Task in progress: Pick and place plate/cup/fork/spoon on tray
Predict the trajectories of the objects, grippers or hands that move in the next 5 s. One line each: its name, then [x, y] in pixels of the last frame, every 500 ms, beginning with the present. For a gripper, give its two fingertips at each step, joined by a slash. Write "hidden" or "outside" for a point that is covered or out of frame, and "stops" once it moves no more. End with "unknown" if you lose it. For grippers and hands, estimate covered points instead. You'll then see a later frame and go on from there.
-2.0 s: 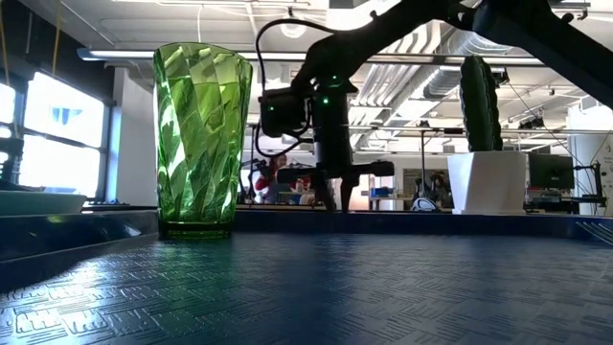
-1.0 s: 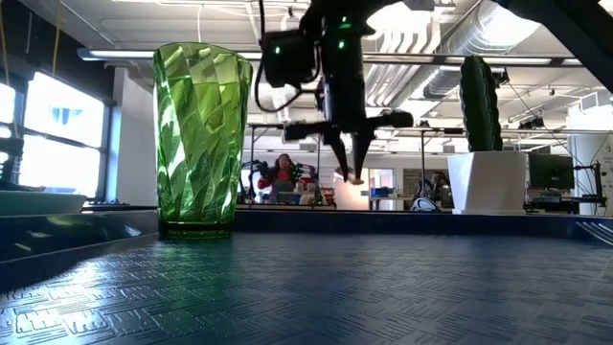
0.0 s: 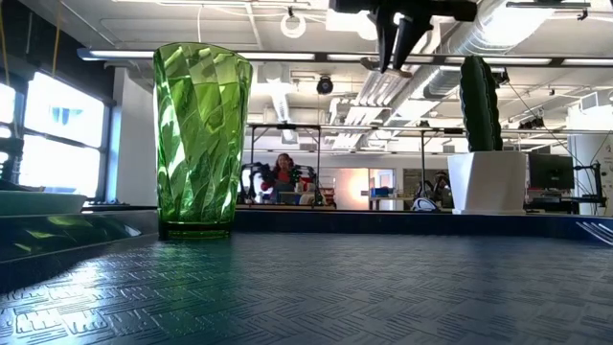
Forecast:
metal spoon with wooden handle: [386, 68] [436, 94] [519, 94] [569, 103] [590, 150] [600, 210] [605, 234] stops
robot's left gripper: outside outside outside outside [163, 1]/outside stops
robot's right gripper: [387, 73]/[389, 73] [437, 97]/[442, 97] [522, 95]/[526, 95] [593, 96]/[599, 95] outside outside outside outside outside outside outside

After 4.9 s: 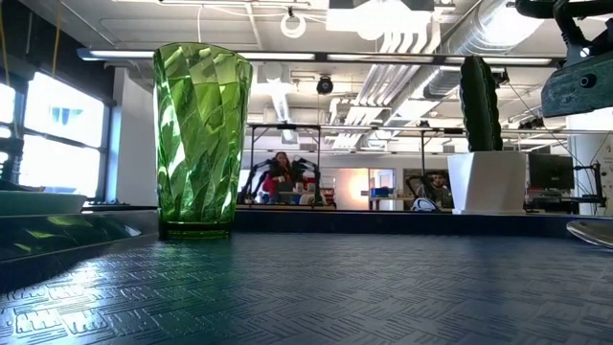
robot's left gripper: [163, 1]/outside [163, 1]/outside [163, 1]/outside [161, 0]/outside [138, 10]/outside [96, 45]/[80, 31] [72, 100]/[48, 90] [67, 147]/[41, 140] [56, 179]/[31, 175] [48, 189]/[22, 186] [45, 209]/[20, 210]
robot's right gripper: outside outside outside [562, 113]/[596, 110] [446, 46]/[471, 51] outside/[433, 3] outside outside/[417, 7] stops

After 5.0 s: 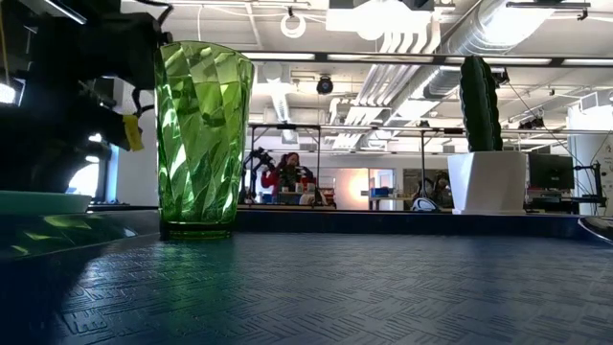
teal plate: [20, 204] [25, 204] [31, 203] [36, 196] [42, 186] [59, 176] [86, 166] [114, 150] [150, 121] [216, 58] [241, 15]
robot's left gripper: [45, 209]/[20, 210] [43, 210]/[33, 210] [38, 209]/[37, 209] [47, 188]/[45, 188] [69, 167]/[67, 167] [99, 142]/[99, 143] [124, 118]/[123, 118] [145, 94]/[145, 94] [160, 75]/[160, 75] [188, 29]/[188, 29] [204, 3]/[204, 3]
robot's right gripper: [402, 1]/[416, 8] [402, 2]/[416, 8] [402, 2]/[416, 8] [402, 2]/[416, 8] [402, 1]/[416, 8] [402, 1]/[416, 8] [401, 1]/[415, 8] [400, 1]/[415, 8] [400, 1]/[415, 8] outside/[413, 7] outside

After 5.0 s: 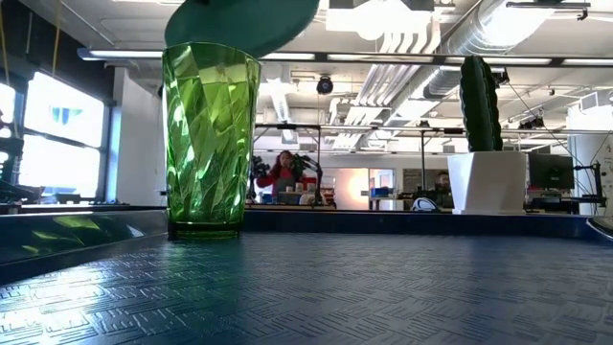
teal plate: [241, 15] [271, 21] [279, 24] [282, 25] [286, 23] [288, 21] [288, 20] [300, 30] [329, 50] [367, 55] [404, 60]
robot's left gripper: [204, 3]/[204, 3] [221, 1]/[221, 1] [228, 3]/[228, 3] [229, 3]/[229, 3] [231, 2]/[231, 2] outside outside outside outside outside outside
robot's right gripper: outside outside outside outside [343, 0]/[354, 4] [345, 5]/[346, 5] [346, 6]/[346, 6] [355, 13]/[355, 13] [381, 30]/[381, 30] [408, 40]/[408, 40] [419, 32]/[419, 32]

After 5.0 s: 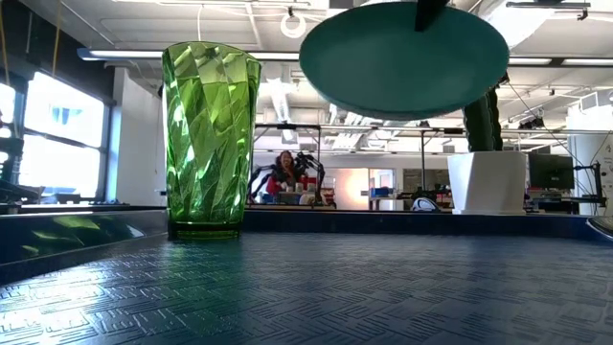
teal plate: [404, 60] [430, 83] [437, 105] [448, 117] [460, 108] [464, 179] [465, 223] [461, 236] [465, 237] [465, 226] [465, 226]
robot's right gripper: [419, 32]/[419, 32] [435, 66]/[435, 66] [447, 96]/[447, 96] [450, 118]/[450, 118] [452, 120]/[452, 120] [457, 153]/[457, 153] [462, 179]/[462, 179] [465, 196]/[465, 196] [466, 200]/[468, 206] [468, 202]/[472, 212] [467, 185]/[474, 197]

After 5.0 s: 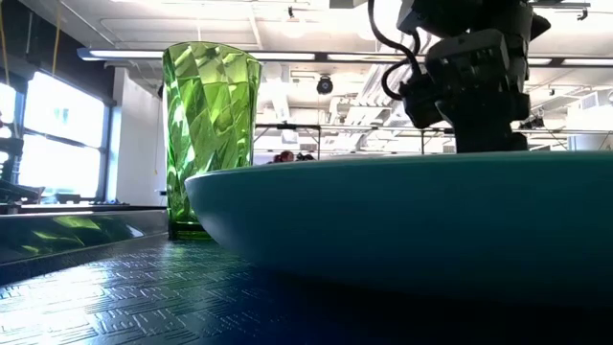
robot's left gripper: outside outside [182, 24]/[184, 13] [167, 43]/[163, 27] [145, 58]/[133, 40] [140, 74]/[124, 58] [147, 78]/[131, 60] stops
robot's right gripper: [467, 185]/[474, 197] [432, 105]/[436, 124] outside outside outside outside outside outside outside/[494, 13] [488, 69]/[481, 83] [484, 90]/[478, 102]

